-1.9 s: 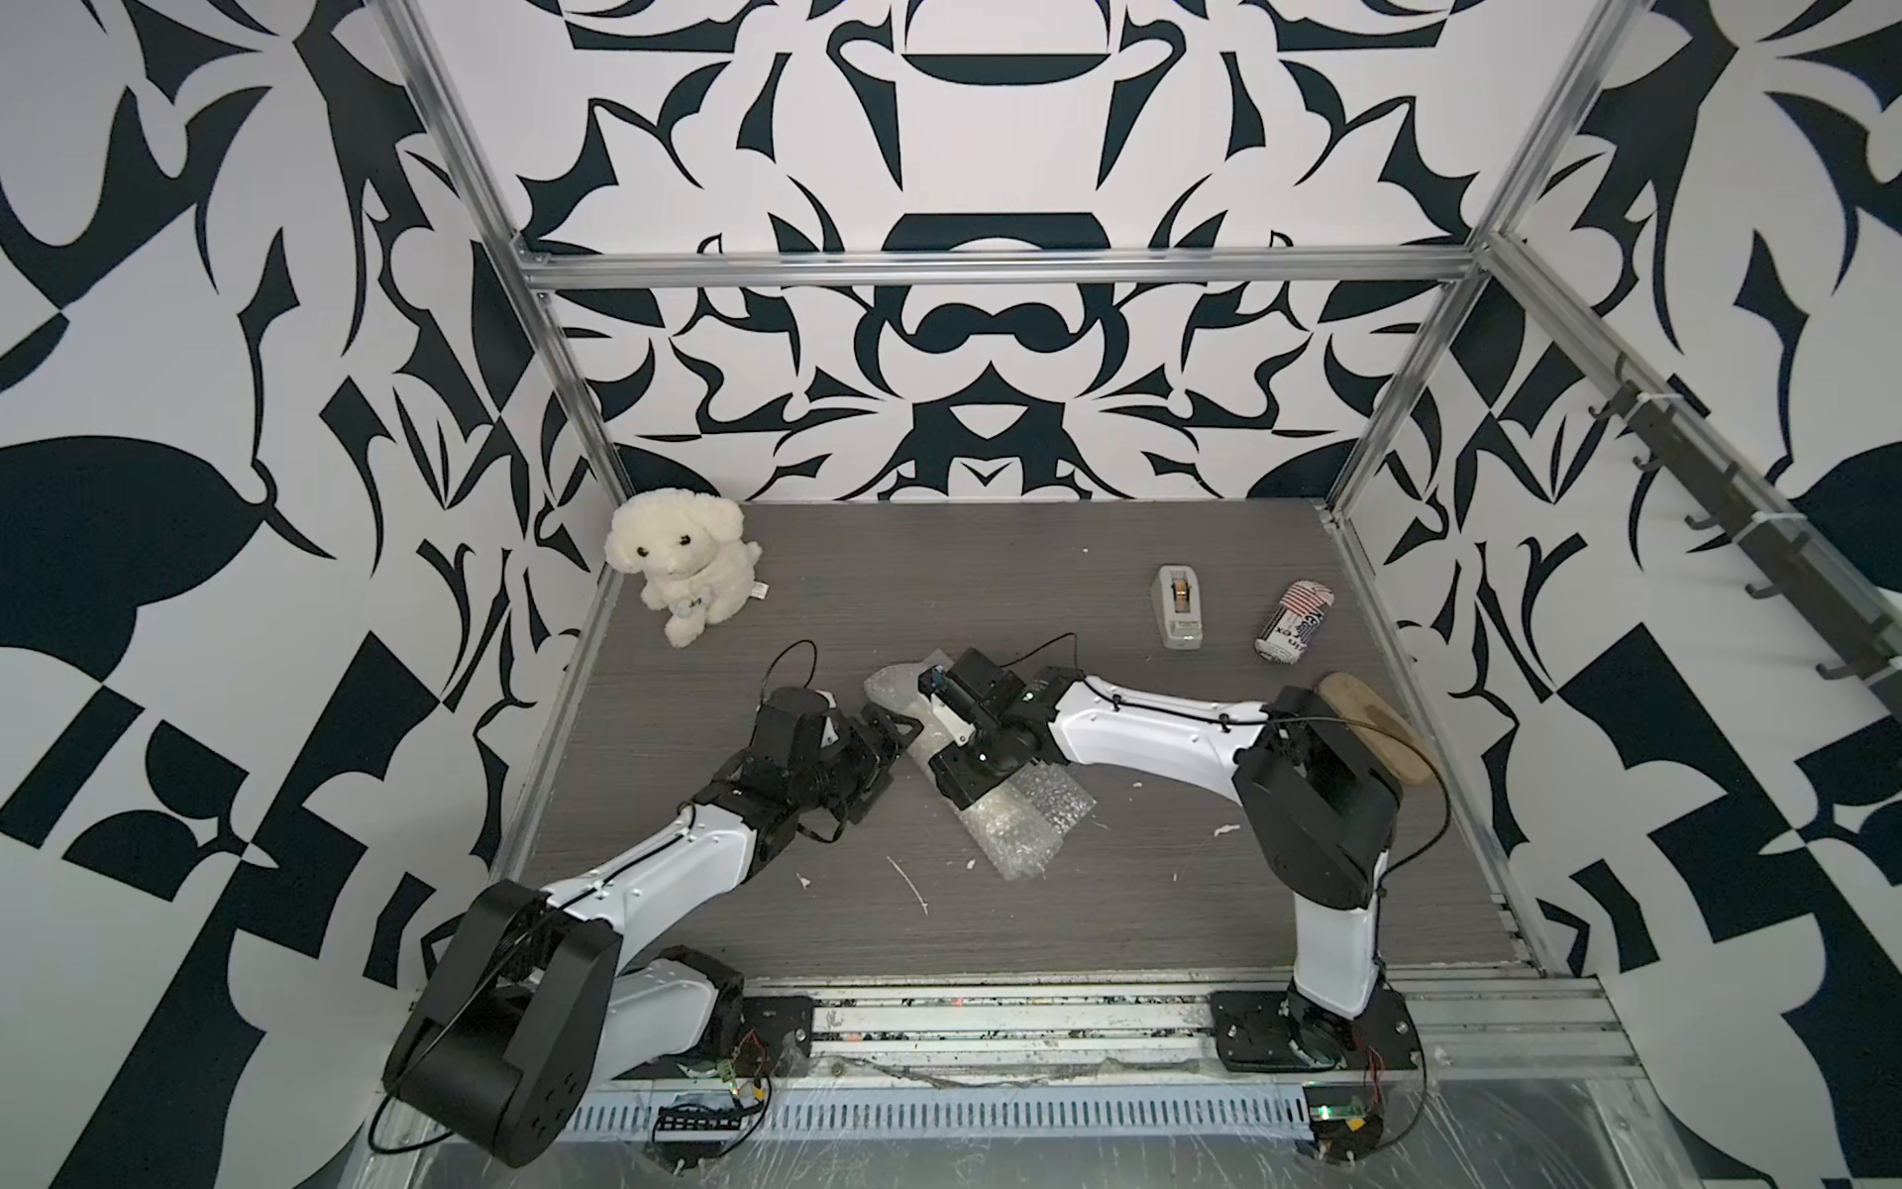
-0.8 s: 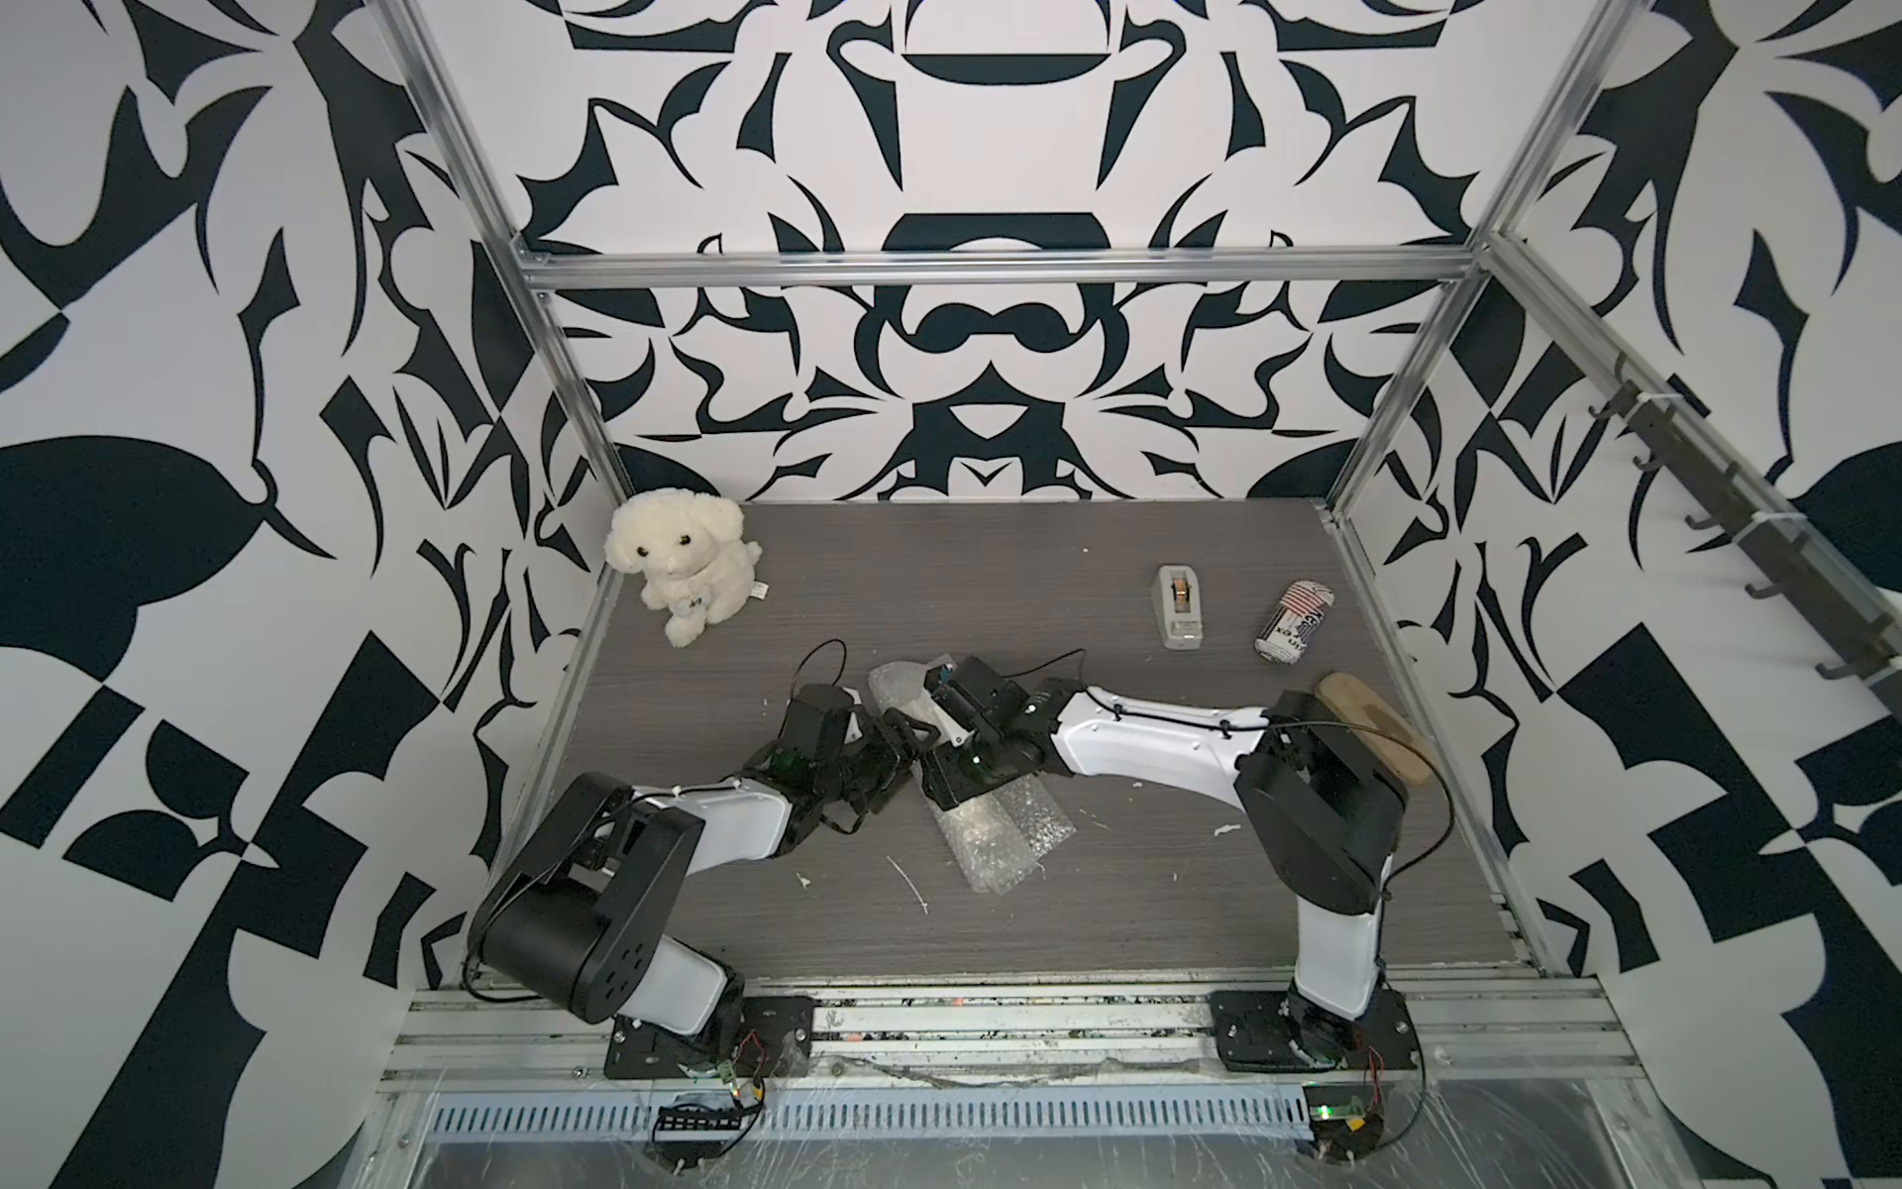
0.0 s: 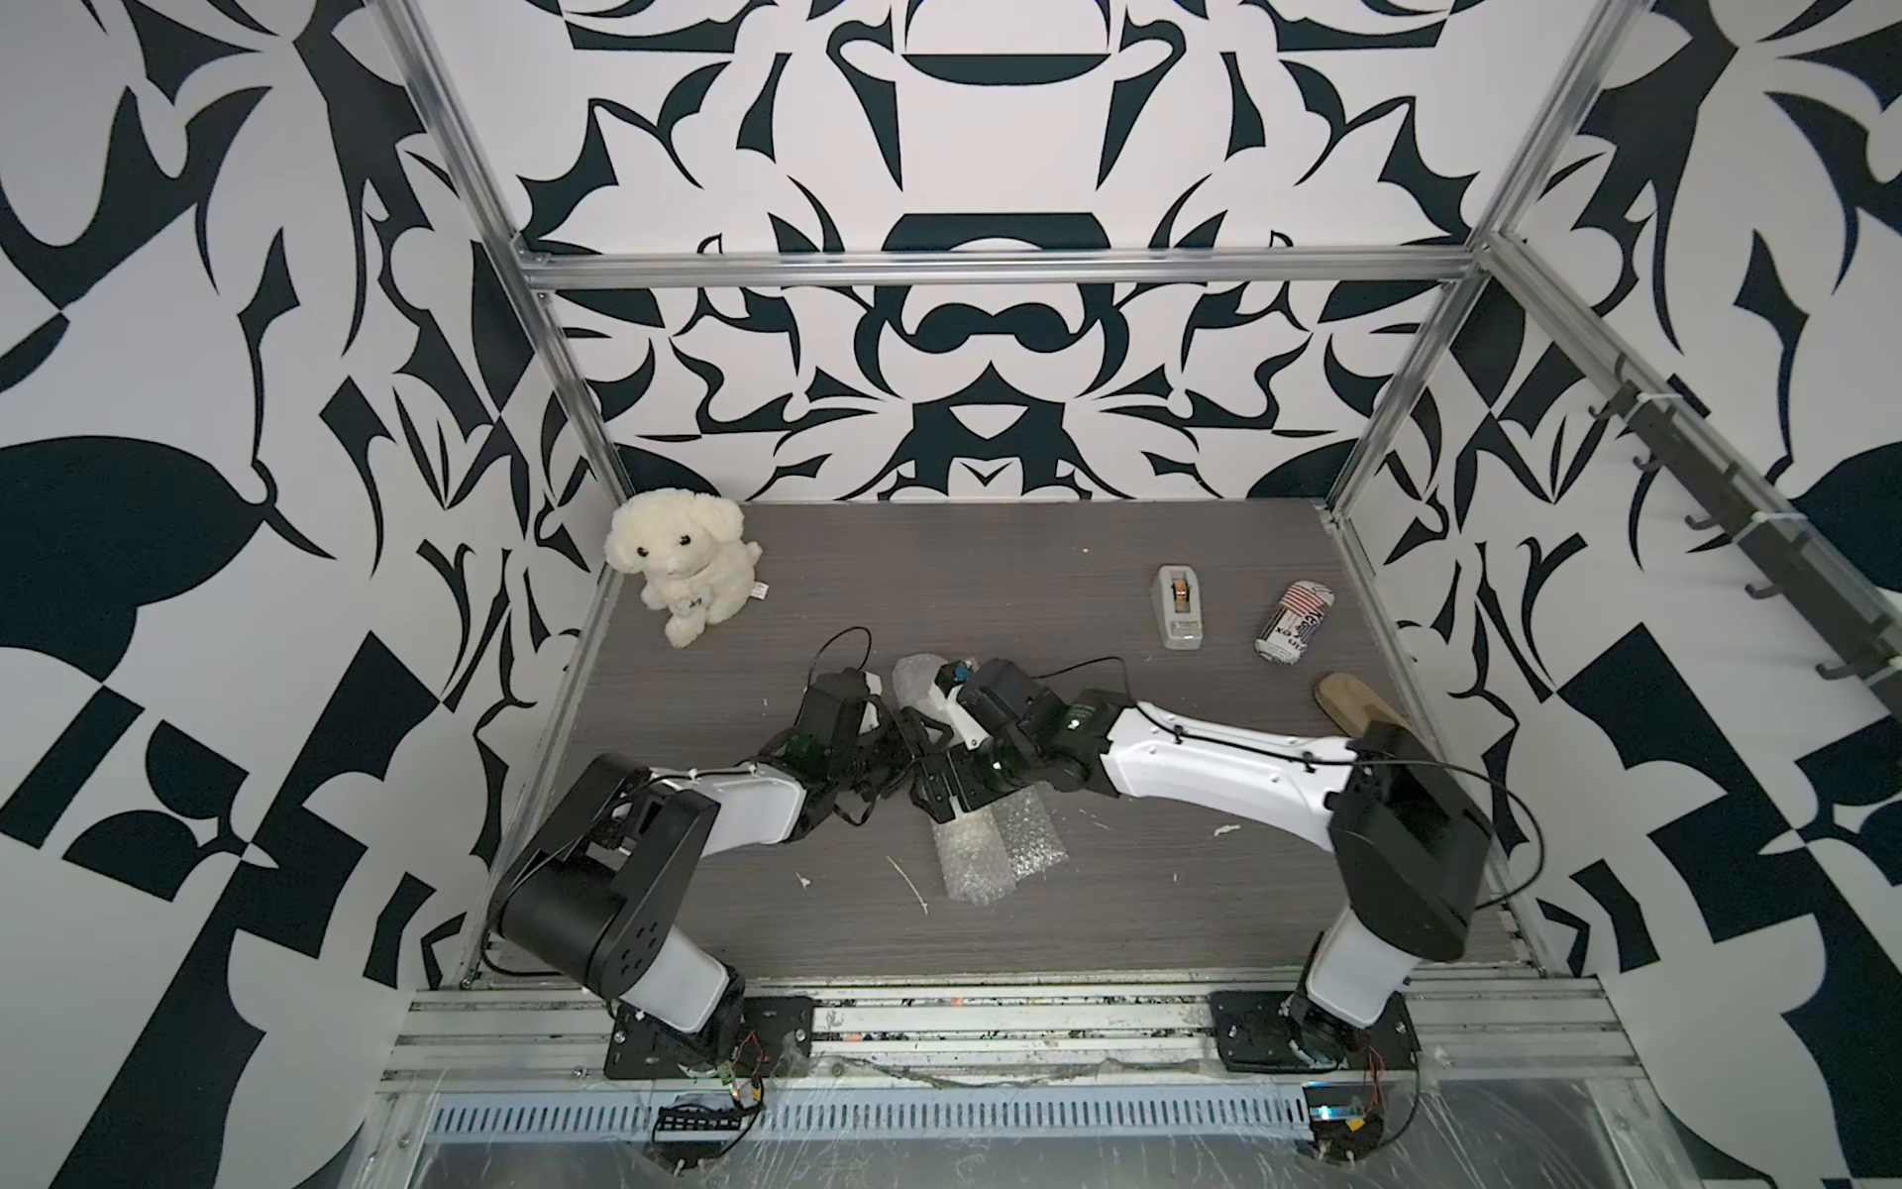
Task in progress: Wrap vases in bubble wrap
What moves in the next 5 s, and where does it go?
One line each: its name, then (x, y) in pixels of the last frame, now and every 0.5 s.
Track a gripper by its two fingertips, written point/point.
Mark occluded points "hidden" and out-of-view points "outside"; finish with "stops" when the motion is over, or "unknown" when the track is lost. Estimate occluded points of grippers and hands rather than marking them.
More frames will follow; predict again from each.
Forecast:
robot's right gripper: (907, 792)/(968, 766) (1043, 760)/(1051, 761) (1018, 757)/(1018, 757) (970, 749)/(970, 749) (963, 754)/(963, 754) (950, 761)/(950, 761) (942, 762)/(942, 762) (934, 764)/(935, 764) (935, 765)/(935, 765) (950, 757)/(963, 754) (1197, 633)/(1221, 656)

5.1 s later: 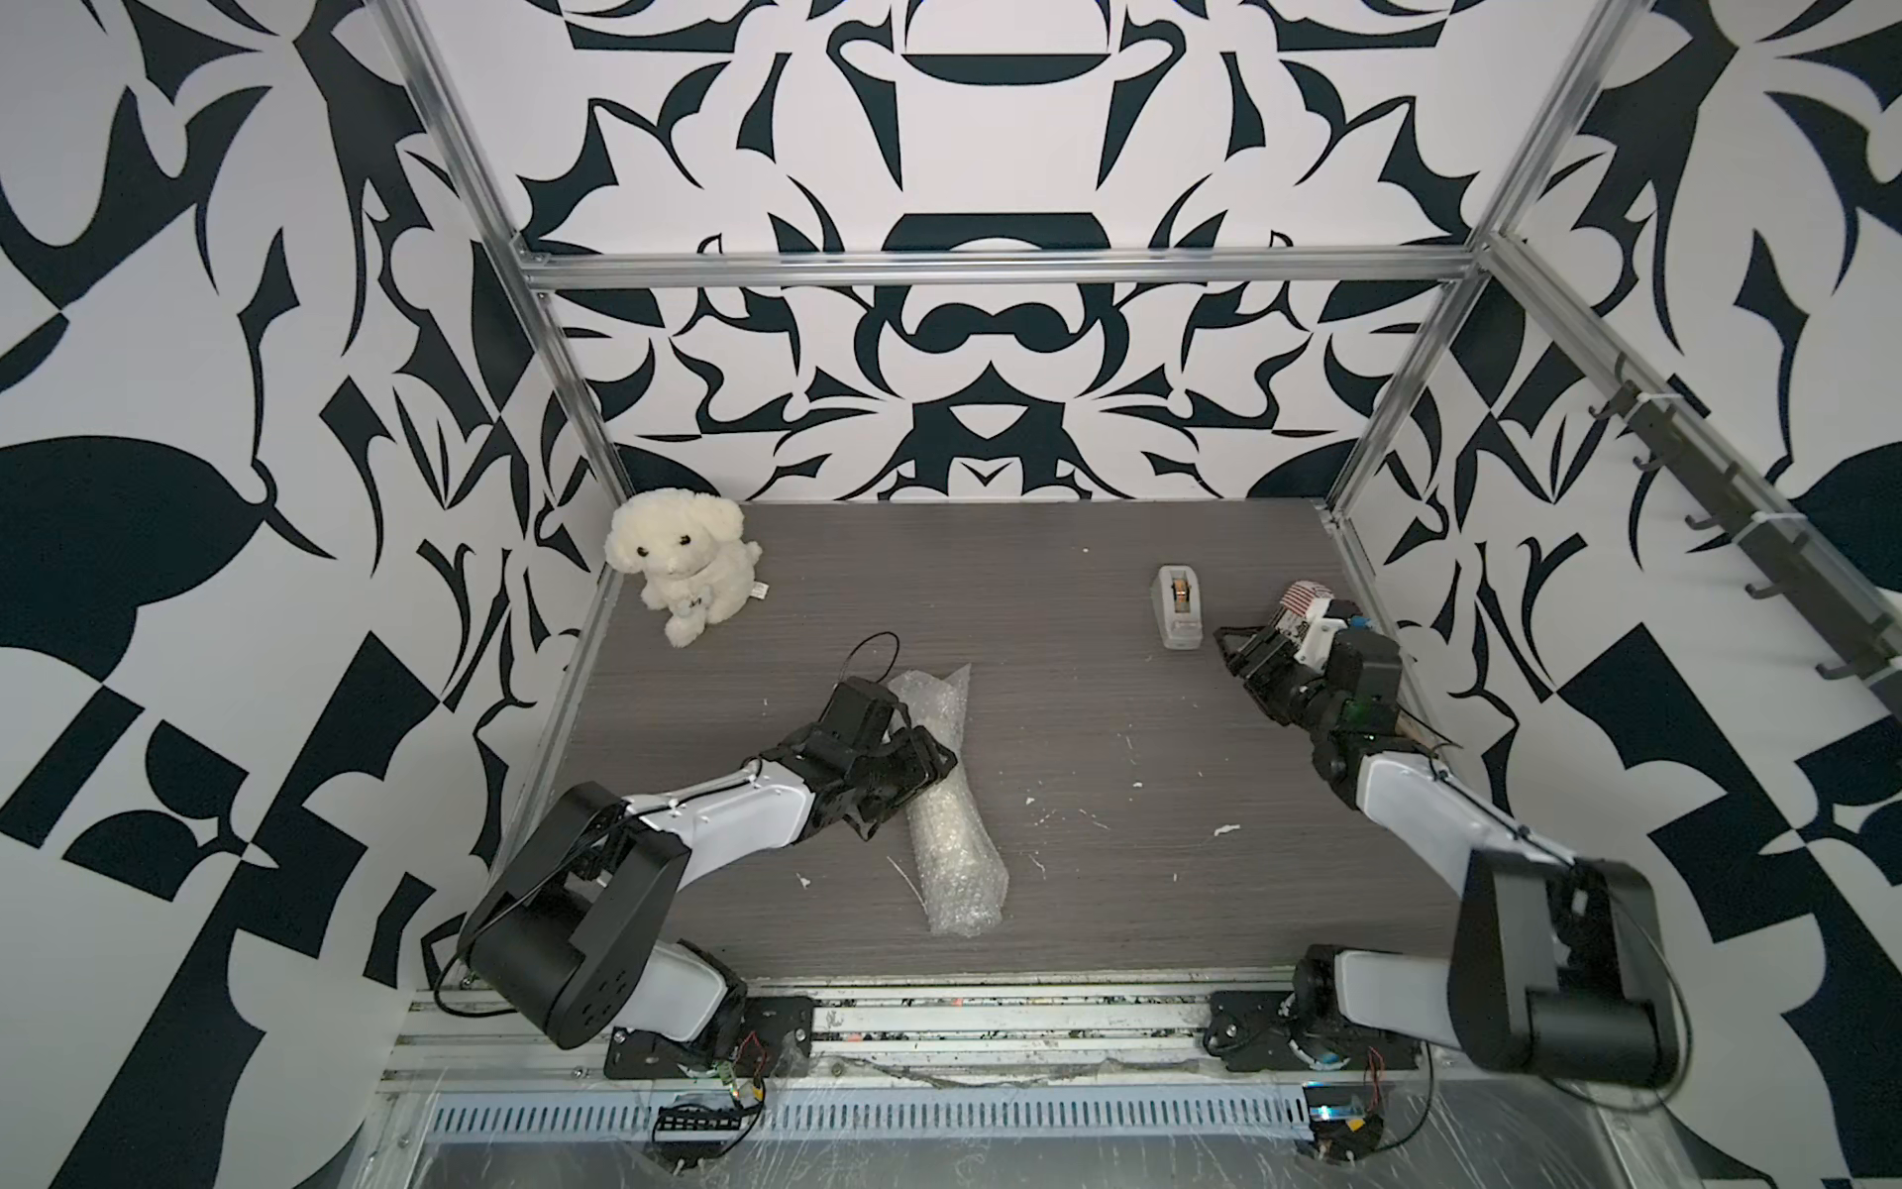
robot's right gripper: (1218, 633)/(1237, 659) (1193, 638)/(1201, 668) (1179, 633)/(1183, 651) (1177, 634)/(1180, 646) (1182, 636)/(1182, 637) (1187, 663)/(1188, 663) (1187, 654)/(1196, 670) (1196, 637)/(1201, 653) (1194, 629)/(1197, 641) (1086, 670)/(1086, 670) (1071, 810)/(1085, 730)

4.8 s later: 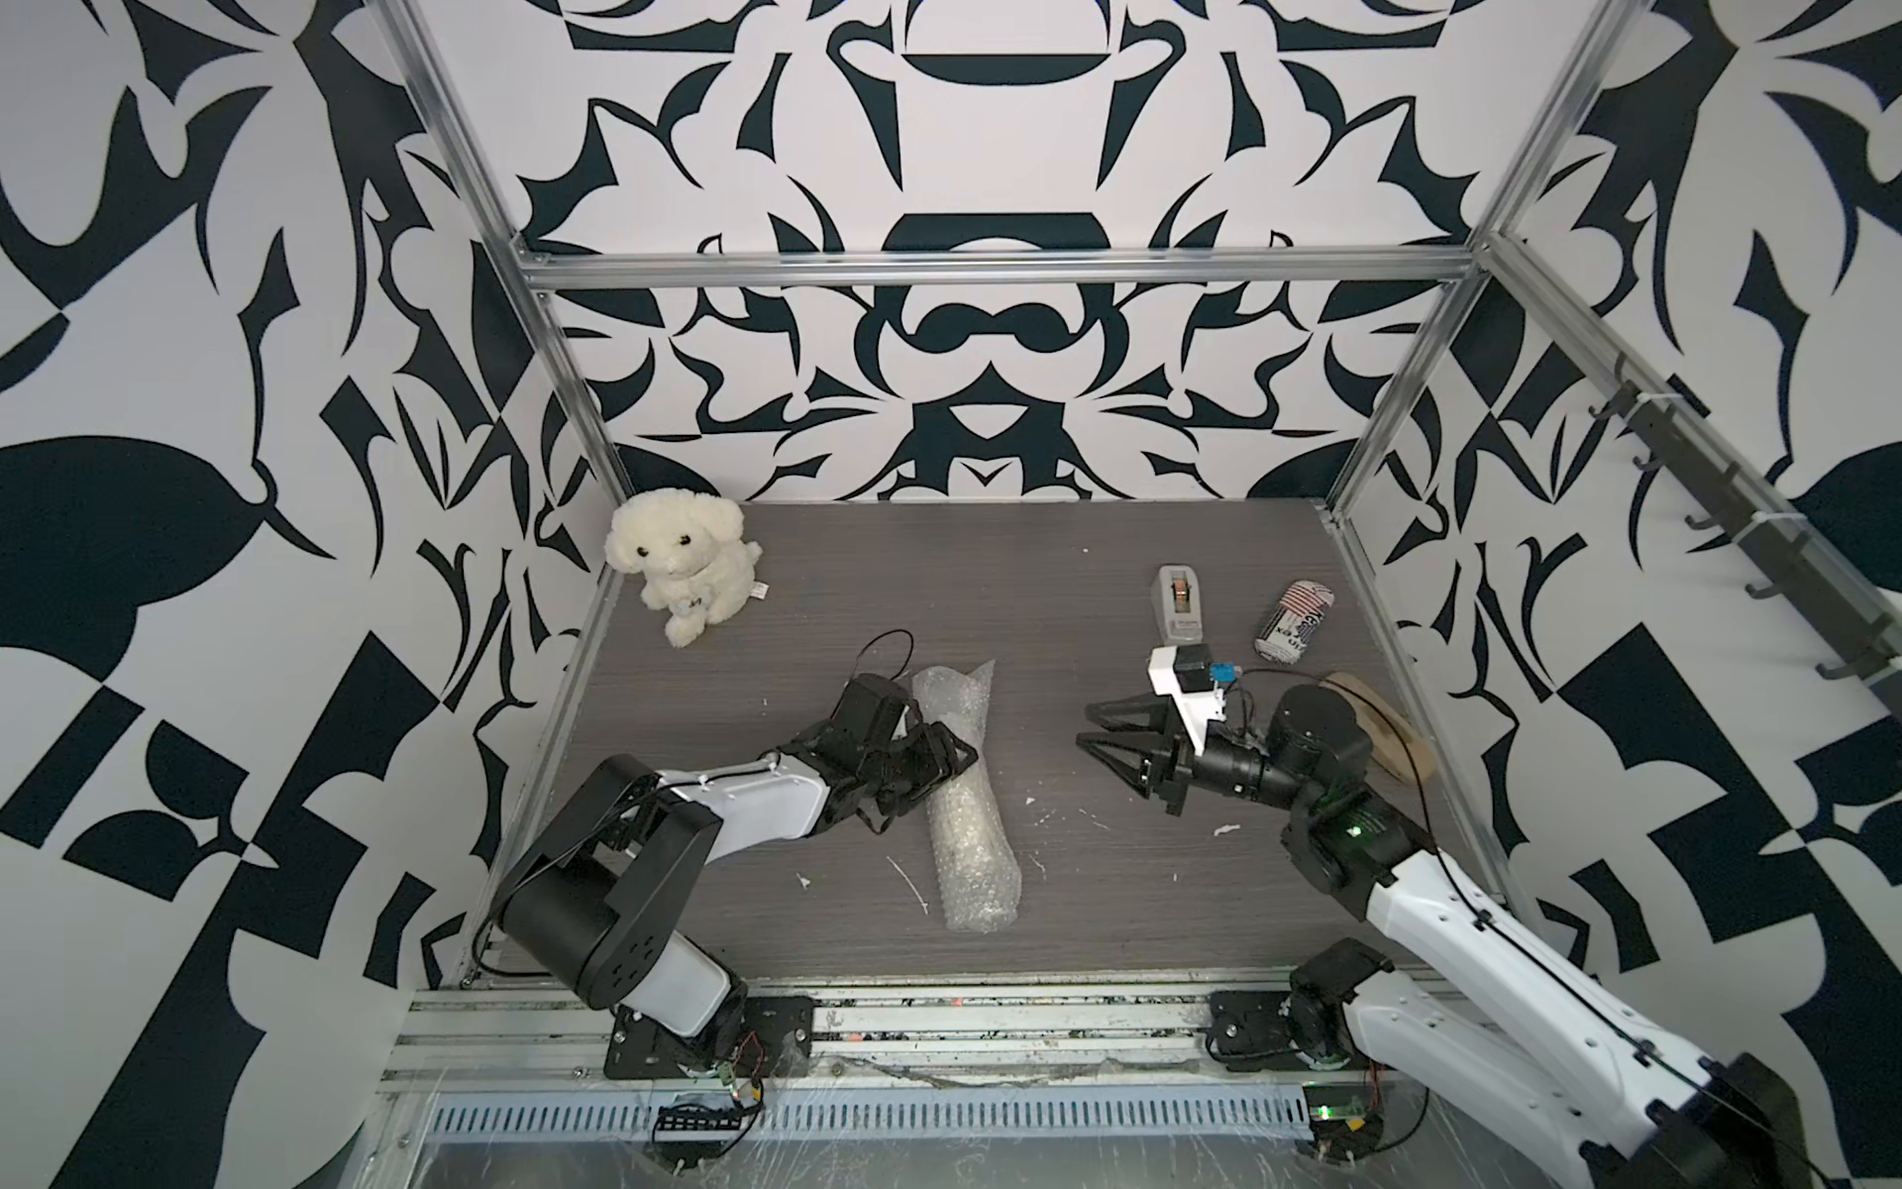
robot's right gripper: (1081, 743)/(1088, 717) (1073, 827)/(1088, 727) (1110, 808)/(1119, 772) (1114, 820)/(1134, 761) (1169, 532)/(1186, 529) (1183, 602)/(1201, 614) (1184, 597)/(1197, 606) stops

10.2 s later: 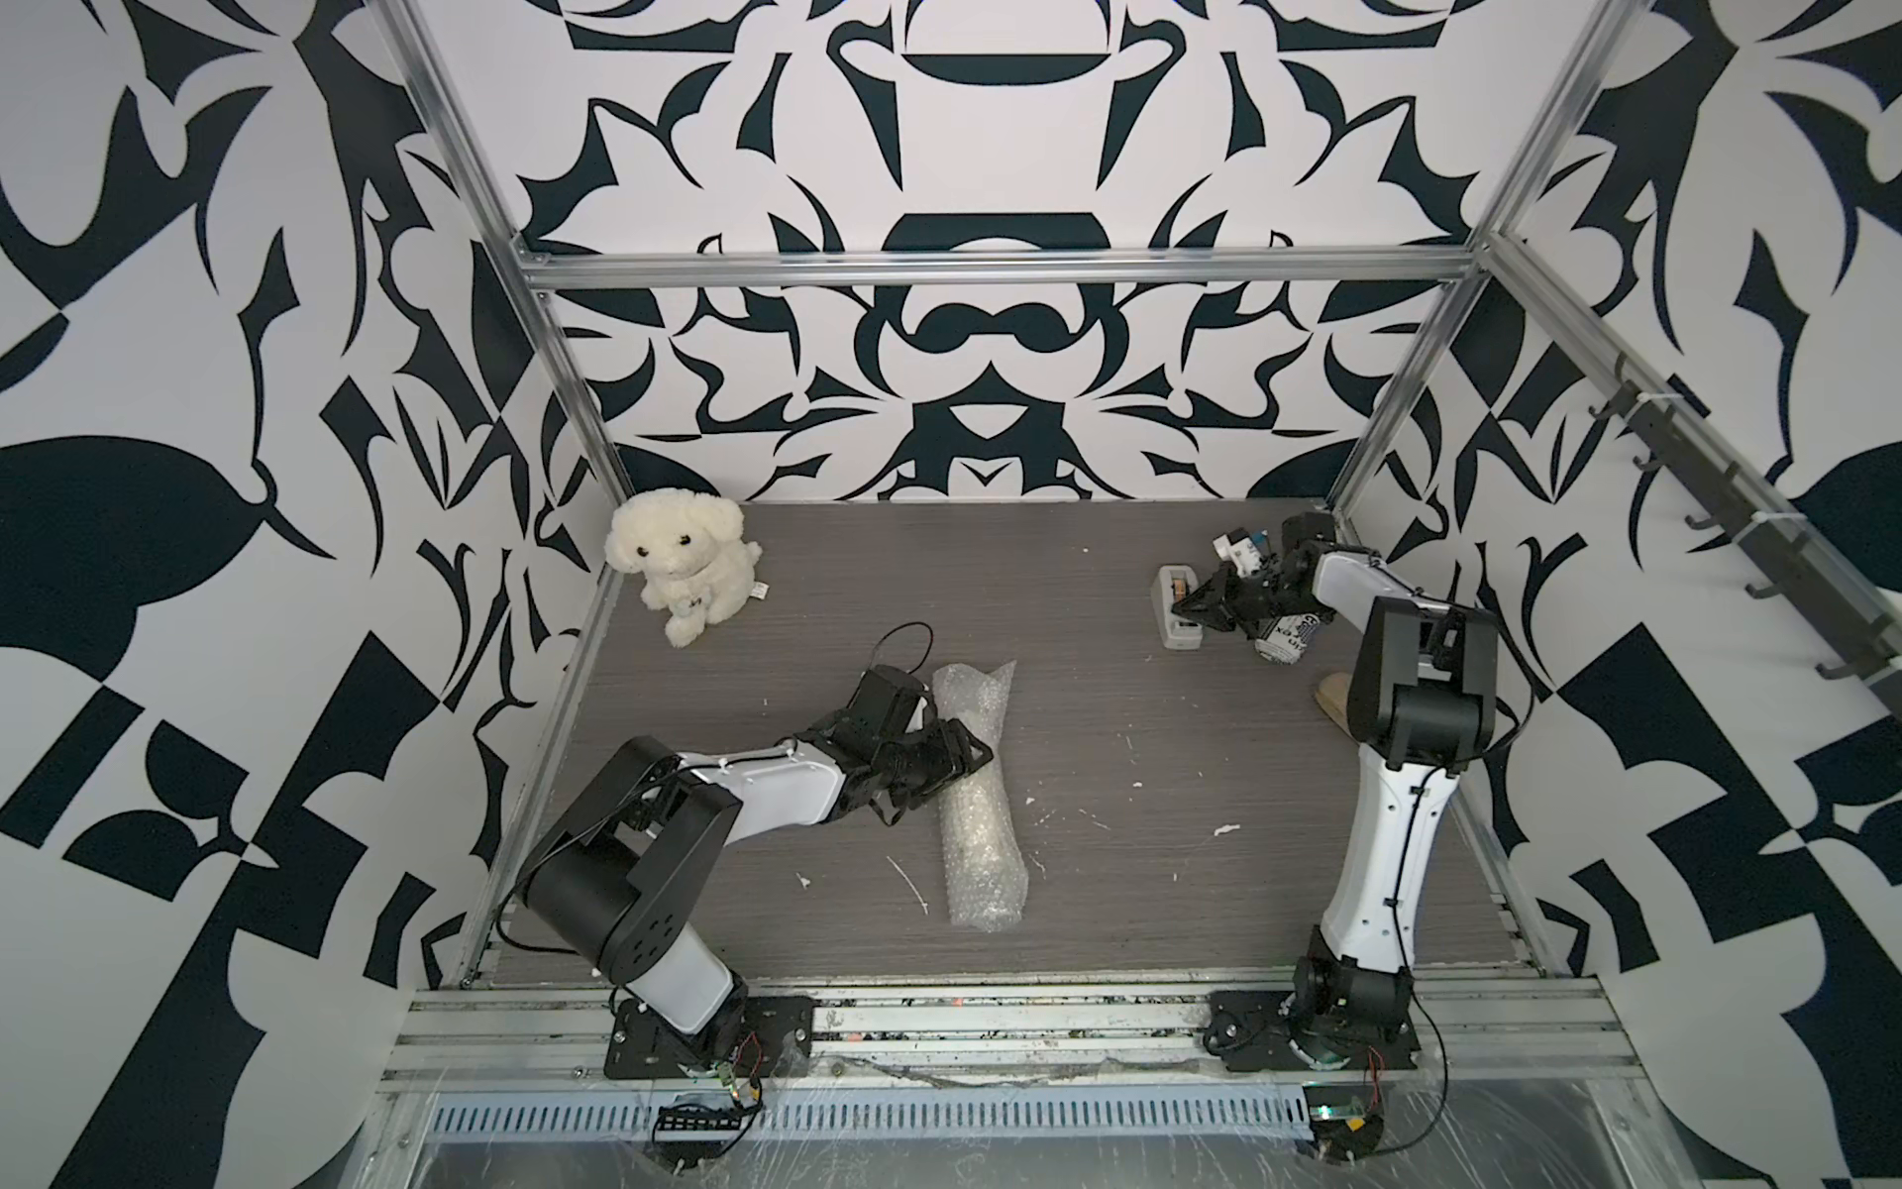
robot's right gripper: (1173, 606)/(1173, 606) (1175, 613)/(1175, 613) (1185, 627)/(1185, 627) (1187, 644)/(1187, 644) (1191, 662)/(1192, 662) (1039, 706)/(1039, 706) (968, 749)/(968, 749) (993, 752)/(993, 752) (994, 769)/(994, 769) (1002, 777)/(1002, 777) (1003, 781)/(1008, 782)

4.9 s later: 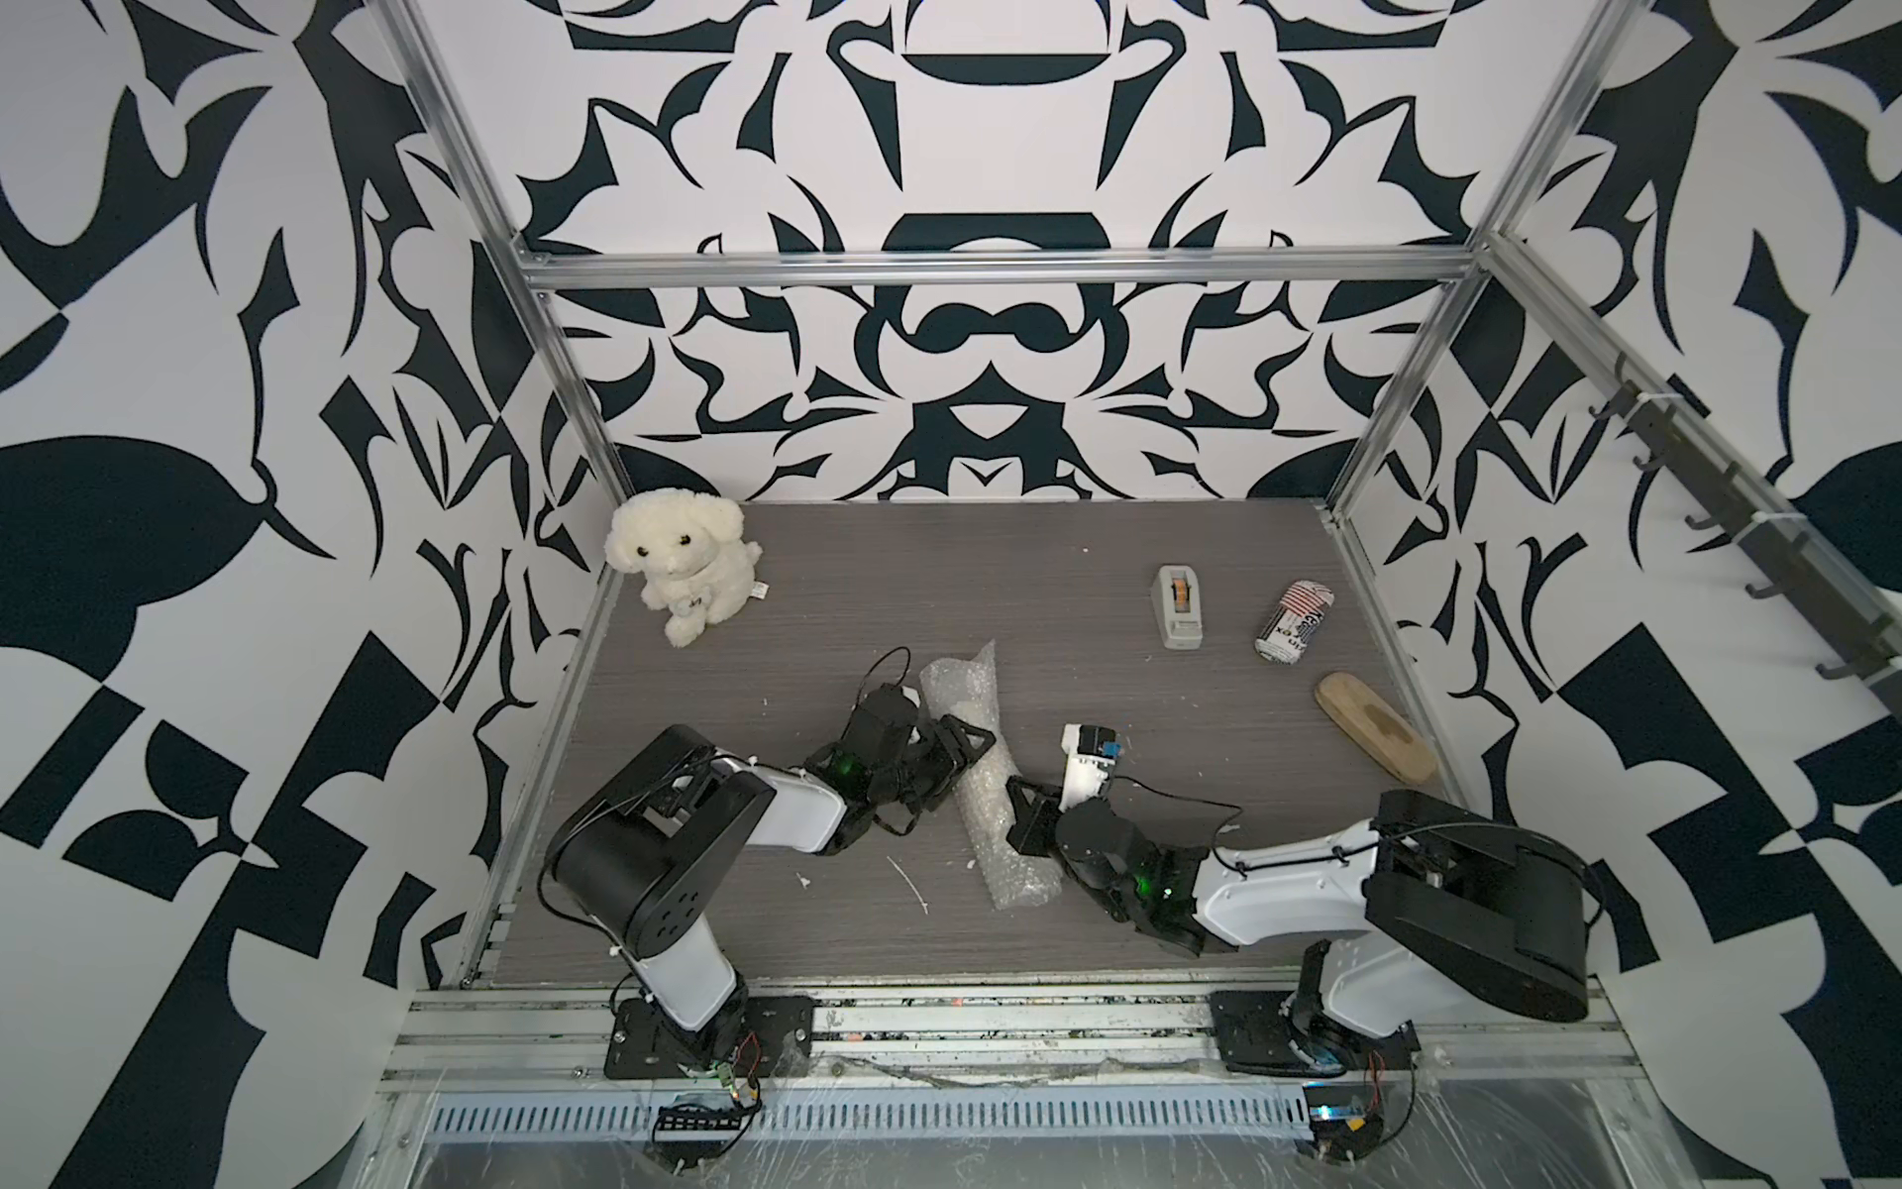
robot's right gripper: (1005, 781)/(1006, 781) (1003, 783)/(1016, 785) (997, 786)/(1017, 789) (985, 794)/(1024, 790) (979, 818)/(1043, 805) (1022, 773)/(1086, 758) (1029, 775)/(1068, 772) (1016, 780)/(1052, 779) (1011, 766)/(1044, 767) (1011, 769)/(1036, 772) (1012, 764)/(1060, 764)

